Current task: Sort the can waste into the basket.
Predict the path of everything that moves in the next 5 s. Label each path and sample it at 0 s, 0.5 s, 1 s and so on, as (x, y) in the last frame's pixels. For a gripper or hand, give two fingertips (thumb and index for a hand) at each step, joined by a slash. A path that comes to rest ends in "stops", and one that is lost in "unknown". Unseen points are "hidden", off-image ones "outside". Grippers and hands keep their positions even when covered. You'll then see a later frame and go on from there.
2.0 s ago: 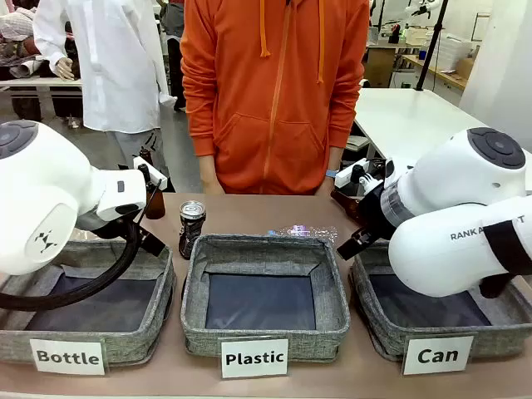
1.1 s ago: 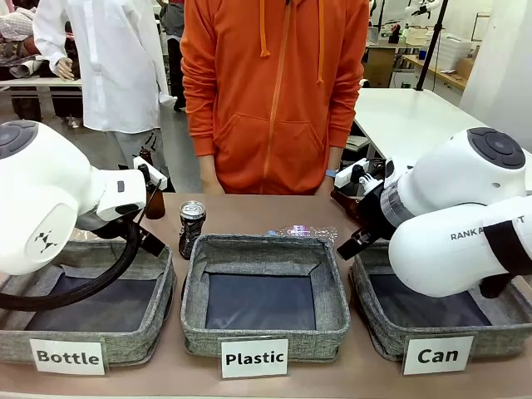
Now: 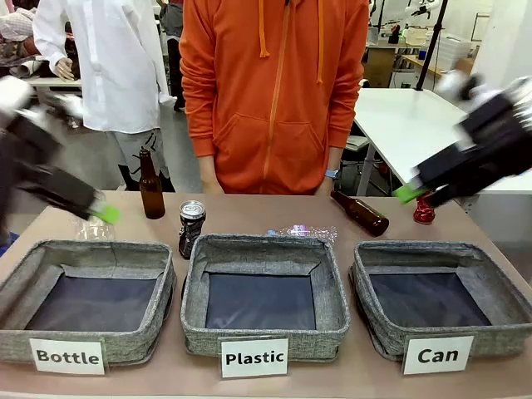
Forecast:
brown glass bottle: (362, 214) (362, 214) (362, 214) (362, 214) (362, 213) (349, 203) (288, 161) (266, 162) (185, 208) (88, 266) (83, 303)
hand on the left: (224, 200)/(216, 211) (223, 200)/(215, 211) (223, 200)/(215, 211) (223, 200)/(215, 211) (223, 200)/(215, 211) (225, 198)/(217, 209) (242, 192)/(232, 201) (266, 157)/(245, 176) (195, 201)/(163, 214) (101, 263)/(58, 268) (106, 279)/(53, 287)
hand on the right: (316, 199)/(322, 210) (315, 198)/(321, 209) (313, 194)/(321, 202) (339, 184)/(351, 197) (351, 211)/(380, 218) (341, 205)/(364, 214) (294, 154)/(288, 177) (278, 161)/(272, 179) (294, 177)/(294, 191) (318, 196)/(325, 205) (315, 194)/(322, 201)
robot's left gripper: (101, 218)/(82, 215) outside outside outside stops
robot's right gripper: (439, 202)/(411, 191) outside outside outside outside outside/(529, 211) outside/(518, 211) (489, 213)/(488, 216) (477, 211)/(480, 220) (472, 213)/(474, 222) (449, 215)/(452, 227)

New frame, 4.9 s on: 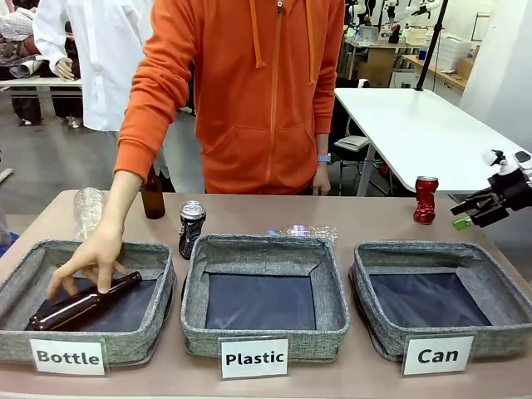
crushed red can: (426, 200) (426, 200) (426, 200) (426, 200) (426, 200) (426, 200) (426, 200) (427, 200) (435, 193) (459, 190) (483, 238)
plastic bottle with pink label and blue cap: (303, 235) (303, 235) (303, 235) (303, 235) (303, 235) (303, 235) (303, 235) (303, 235) (299, 224) (298, 202) (292, 197)
hand on the left: (104, 290)/(49, 297) (115, 233)/(66, 247) (237, 137)/(235, 147) (210, 197)/(202, 208) (195, 197)/(187, 208) (193, 197)/(185, 208) (196, 197)/(189, 208) (211, 197)/(203, 207) (219, 196)/(211, 207) (230, 195)/(222, 206) (235, 195)/(226, 204)
hand on the right: (314, 193)/(321, 200) (317, 196)/(324, 204) (317, 198)/(323, 208) (309, 197)/(317, 207) (298, 193)/(305, 202) (291, 186)/(296, 194) (285, 181)/(290, 190) (283, 208)/(292, 219) (282, 214)/(294, 232) (296, 197)/(300, 215) (305, 201)/(296, 215)
robot's right gripper: (453, 214)/(455, 226) (441, 215)/(444, 227) (442, 207)/(442, 219) (440, 202)/(434, 212) (434, 202)/(428, 212) (422, 202)/(417, 213) (414, 197)/(412, 204) (413, 198)/(412, 203) (420, 193)/(420, 196) (442, 180)/(443, 182) (470, 256)/(483, 261)

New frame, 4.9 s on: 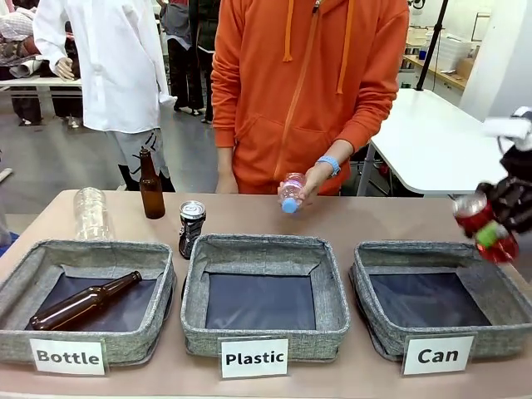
crushed red can: (485, 229) (472, 274) (433, 286) (425, 301) (439, 312) (443, 313) stops
plastic bottle with pink label and blue cap: (292, 191) (292, 221) (251, 280) (237, 303) stops
hand on the left: (237, 195)/(228, 204) (228, 195)/(220, 204) (224, 195)/(217, 205) (222, 196)/(214, 207) (212, 199)/(205, 209) (206, 199)/(199, 210) (203, 199)/(196, 210) (208, 199)/(201, 210) (221, 198)/(213, 209) (229, 192)/(215, 200) (179, 186)/(147, 184)
hand on the right: (302, 196)/(295, 209) (316, 219)/(299, 239) (319, 228)/(297, 250) (321, 217)/(300, 231) (310, 197)/(306, 203) (306, 194)/(313, 202) (309, 200)/(316, 209) (314, 201)/(320, 211) (321, 201)/(327, 211) (328, 203)/(334, 213) (329, 203)/(335, 213)
robot's left gripper: outside outside outside outside outside outside outside outside outside outside (80, 252)/(64, 254)
robot's right gripper: (465, 235)/(476, 240) (458, 292)/(470, 300) (439, 261)/(468, 291) (438, 250)/(461, 280) (459, 208)/(476, 227) (458, 185)/(469, 166) (434, 194)/(442, 168) (441, 191)/(450, 165) stops

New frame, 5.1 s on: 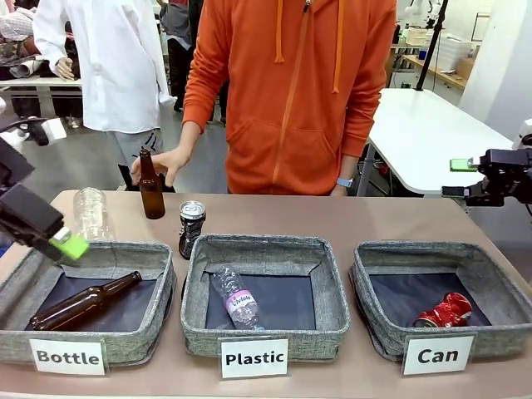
brown glass bottle: (150, 186) (195, 172) (239, 158) (219, 160) (146, 250) (127, 297) (134, 303) (127, 300) stops
hand on the left: (169, 185)/(134, 181) (203, 166)/(186, 179) (237, 148)/(239, 177) (205, 155)/(218, 170) (154, 223)/(130, 253) (153, 277)/(114, 293) (159, 248)/(146, 265) (206, 201)/(196, 210) (202, 197)/(194, 207) (204, 201)/(197, 212) (209, 197)/(200, 207)
hand on the right: (329, 203)/(335, 213) (327, 202)/(333, 212) (325, 201)/(331, 211) (325, 201)/(331, 211) (327, 198)/(334, 208) (326, 196)/(333, 205) (319, 198)/(326, 208) (307, 199)/(315, 209) (307, 199)/(314, 209) (314, 203)/(320, 213) (316, 202)/(322, 212)
robot's left gripper: (79, 254)/(63, 257) (106, 204)/(90, 201) (145, 215)/(128, 211) (35, 191)/(37, 194) (29, 190)/(28, 193) outside outside (9, 185)/(0, 185) (139, 200)/(128, 180) (148, 202)/(138, 181) (153, 198)/(144, 178)

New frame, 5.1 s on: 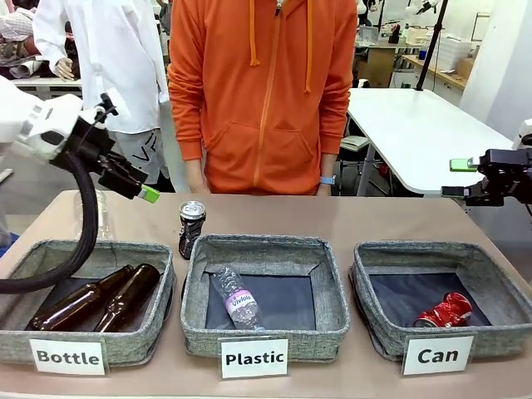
plastic bottle with pink label and blue cap: (238, 301) (238, 301) (238, 301) (238, 301) (238, 301) (228, 299) (215, 298) (218, 298) stops
large clear plastic bottle: (93, 221) (93, 221) (121, 217) (183, 205) (232, 189) (261, 232) (273, 298) stops
hand on the left: (209, 196)/(200, 205) (178, 193)/(155, 199) (141, 213)/(100, 215) (197, 190)/(167, 205) (236, 171)/(226, 205) (264, 178)/(259, 217) (273, 196)/(267, 232) (243, 197)/(236, 222) (212, 198)/(205, 213) (199, 200)/(191, 211) (199, 200)/(192, 211)
hand on the right: (317, 202)/(322, 212) (325, 203)/(330, 213) (330, 203)/(335, 213) (329, 203)/(335, 213) (328, 203)/(334, 213) (327, 202)/(333, 212) (326, 202)/(332, 212) (318, 201)/(324, 211) (309, 201)/(316, 211) stops
robot's left gripper: (158, 198)/(150, 178) (161, 194)/(162, 171) outside outside outside/(4, 142) outside (76, 163)/(72, 154) (150, 179)/(145, 168) (109, 176)/(105, 164) (162, 222)/(164, 201) (169, 222)/(170, 201)

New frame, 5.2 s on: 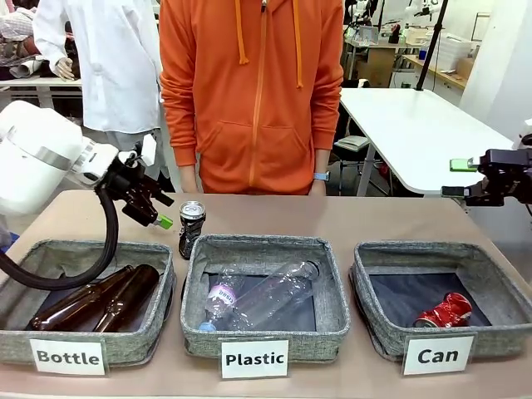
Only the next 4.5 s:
crushed black can: (191, 230) (191, 230) (191, 230) (191, 230) (192, 230) (193, 230) (190, 226) (161, 209) (99, 178) (87, 184)
hand on the left: (199, 200)/(192, 211) (213, 199)/(205, 209) (226, 198)/(219, 208) (235, 197)/(227, 208) (235, 198)/(227, 208) (235, 199)/(226, 209) stops
hand on the right: (308, 200)/(315, 210) (314, 200)/(321, 210) (324, 200)/(330, 210) (332, 200)/(338, 210) stops
robot's left gripper: (171, 226)/(174, 204) (172, 236)/(181, 213) (176, 241)/(185, 219) (189, 246)/(197, 224) (194, 248)/(203, 227) (207, 241)/(210, 233) (209, 236)/(209, 236) (196, 221)/(197, 219) (126, 188)/(127, 187) (112, 194)/(114, 193)

